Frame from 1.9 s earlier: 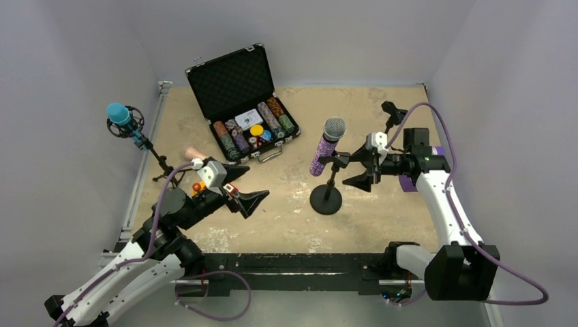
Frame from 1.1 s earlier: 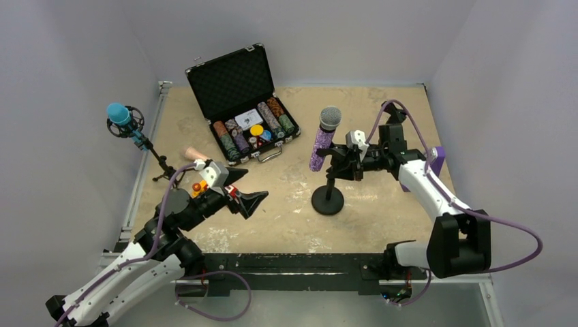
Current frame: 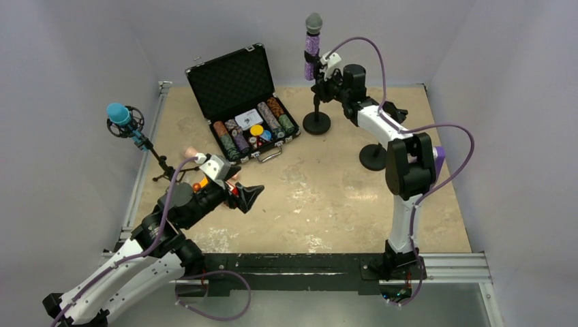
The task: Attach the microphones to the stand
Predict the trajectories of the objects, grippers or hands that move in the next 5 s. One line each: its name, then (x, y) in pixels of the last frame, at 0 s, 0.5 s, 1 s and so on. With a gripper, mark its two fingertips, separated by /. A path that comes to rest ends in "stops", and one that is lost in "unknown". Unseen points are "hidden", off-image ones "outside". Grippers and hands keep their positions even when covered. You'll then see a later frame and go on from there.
purple glitter microphone: (312, 46) (320, 55) stops
robot's left gripper: (242, 168)/(263, 185) (241, 168)/(263, 185) (239, 172)/(261, 189) (232, 170)/(257, 183) (232, 168)/(258, 175) (232, 166)/(257, 170) (220, 159)/(244, 153) (225, 159)/(249, 156) (218, 161)/(242, 170) stops
robot's right gripper: (314, 87)/(315, 86) (311, 95)/(317, 91) (313, 100)/(329, 88) (317, 135)/(329, 120) (325, 174)/(331, 154) (341, 179)/(348, 157) (346, 181)/(355, 160) (352, 176)/(363, 155) (374, 133)/(390, 115) (390, 111)/(406, 96) (388, 115)/(399, 103)

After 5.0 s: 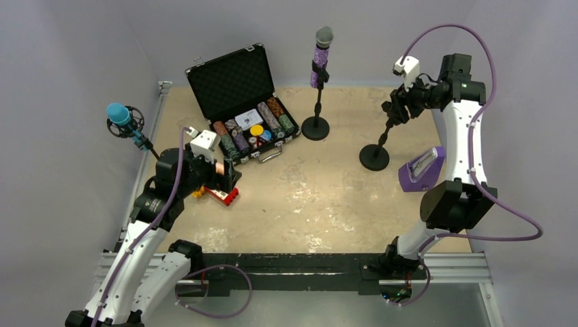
black round-base microphone stand: (381, 141) (375, 141) (314, 172) (310, 175) (307, 177) stops
pink microphone: (210, 163) (210, 163) (210, 163) (210, 163) (210, 163) (210, 163) (210, 163) (211, 163) (212, 164) (219, 168) (230, 178)
robot's left gripper: (216, 163)/(240, 173) (215, 163)/(240, 173) (215, 164)/(239, 174) (218, 163)/(242, 176) (217, 163)/(241, 173) (217, 160)/(240, 154) (205, 156)/(222, 146) (205, 166)/(217, 159) (208, 168)/(218, 161) (213, 170)/(221, 166) (227, 184)/(237, 179)
robot's right gripper: (388, 115)/(398, 104) (373, 119)/(374, 115) (323, 149)/(323, 145) (309, 156)/(307, 144) (314, 153)/(312, 138) (339, 175)/(341, 161) (339, 175)/(342, 163) stops

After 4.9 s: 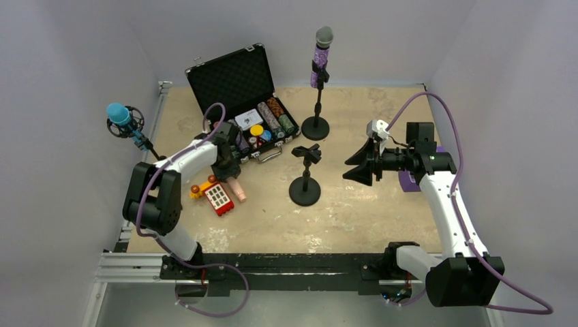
pink microphone: (229, 178) (232, 182) (230, 183) (242, 155) (266, 143) (296, 136) (311, 138) (313, 144) (313, 152) stops
robot's left gripper: (226, 181)/(235, 178) (234, 192)/(245, 186) (232, 193)/(240, 189) (248, 177)/(255, 177) (268, 168)/(272, 175) (303, 162)/(306, 170) (317, 162)/(320, 171) (292, 152)/(302, 179) (299, 133)/(307, 159) (315, 139)/(320, 155) (318, 140)/(321, 154)
robot's right gripper: (343, 175)/(345, 163) (343, 175)/(345, 163) (343, 176)/(345, 164) (347, 179)/(348, 165) (335, 185)/(332, 167) (318, 161)/(313, 140) (310, 160)/(305, 148) (310, 165)/(307, 156) (311, 173)/(308, 164) stops

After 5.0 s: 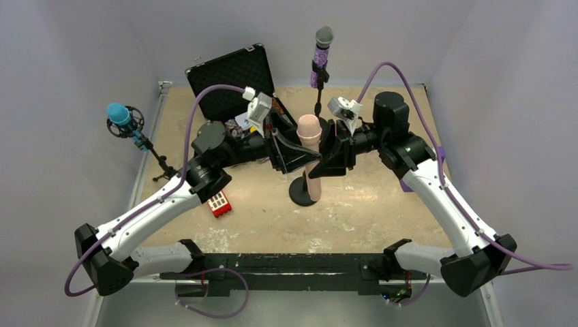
pink microphone: (311, 154) (302, 157) (262, 173) (258, 178) (261, 176) (262, 175) (260, 176) (260, 176) (269, 169) (278, 155) (279, 154)
robot's left gripper: (318, 140)/(321, 154) (308, 146)/(311, 156) (265, 163)/(270, 174) (263, 169)/(269, 180) (267, 167)/(272, 178) (267, 165)/(272, 176) (265, 167)/(271, 178) (264, 167)/(270, 179) (273, 162)/(278, 173) (284, 146)/(289, 158) (284, 145)/(289, 157)
robot's right gripper: (308, 173)/(305, 164) (311, 179)/(304, 157) (324, 162)/(323, 133) (312, 162)/(307, 135) (313, 168)/(307, 143) (307, 178)/(306, 154) (297, 159)/(298, 151) (297, 154)/(297, 150) (307, 158)/(302, 138) (310, 165)/(306, 143) (304, 167)/(300, 144)

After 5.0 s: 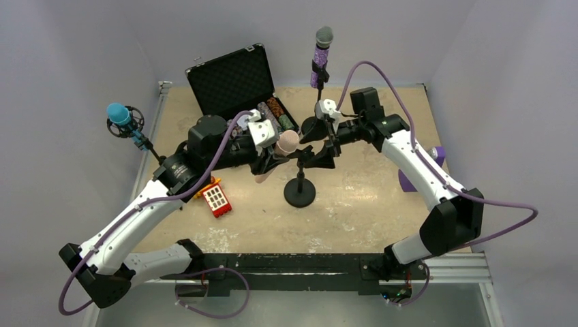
black round-base microphone stand: (300, 179) (299, 180) (299, 182) (300, 183) (300, 183) (300, 183) (300, 184) (300, 185) (300, 188) stops
pink microphone: (279, 154) (284, 148) (291, 143) (299, 144) (297, 145) (295, 146) (293, 147) (294, 146) (294, 145) (294, 146) (296, 154)
robot's left gripper: (284, 145)/(289, 157) (289, 140)/(294, 151) (296, 134)/(300, 145) (306, 135)/(310, 145) (303, 135)/(307, 145) (300, 137)/(305, 148) (297, 139)/(301, 150) (300, 138)/(303, 149) (299, 138)/(302, 149) (299, 138)/(303, 149) (287, 129)/(299, 153)
robot's right gripper: (305, 165)/(300, 143) (303, 171)/(300, 154) (302, 167)/(301, 159) (304, 168)/(302, 159) (306, 180)/(299, 159) (306, 179)/(299, 158) (305, 176)/(300, 158) (302, 169)/(301, 161) (302, 168)/(301, 160) (306, 178)/(300, 156) (311, 180)/(303, 155)

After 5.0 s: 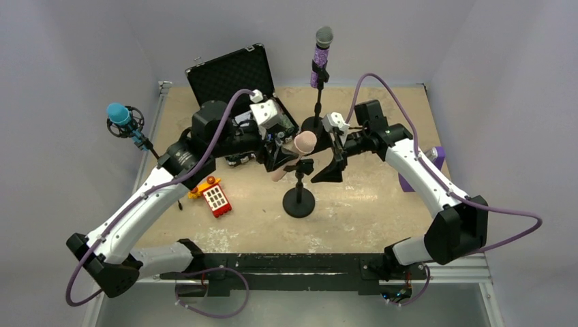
black round-base microphone stand: (299, 191) (299, 191) (299, 191) (299, 192) (317, 167) (349, 126) (351, 116) stops
pink microphone: (296, 154) (296, 156) (296, 156) (296, 155) (317, 121) (346, 79) (358, 68) stops
robot's left gripper: (286, 129)/(298, 154) (262, 153)/(277, 180) (241, 170)/(260, 193) (240, 172)/(259, 193) (239, 173)/(257, 194) (238, 172)/(257, 193) (239, 172)/(258, 193) (238, 172)/(257, 192) (233, 170)/(254, 190) (227, 172)/(249, 191) (219, 172)/(243, 188)
robot's right gripper: (311, 180)/(303, 155) (314, 190)/(306, 164) (306, 189)/(301, 165) (297, 185)/(294, 175) (317, 148)/(318, 143) (344, 111)/(348, 107) (350, 97)/(354, 94) (345, 101)/(355, 95) (351, 105)/(369, 95) (350, 127)/(366, 114) (352, 154)/(368, 133)

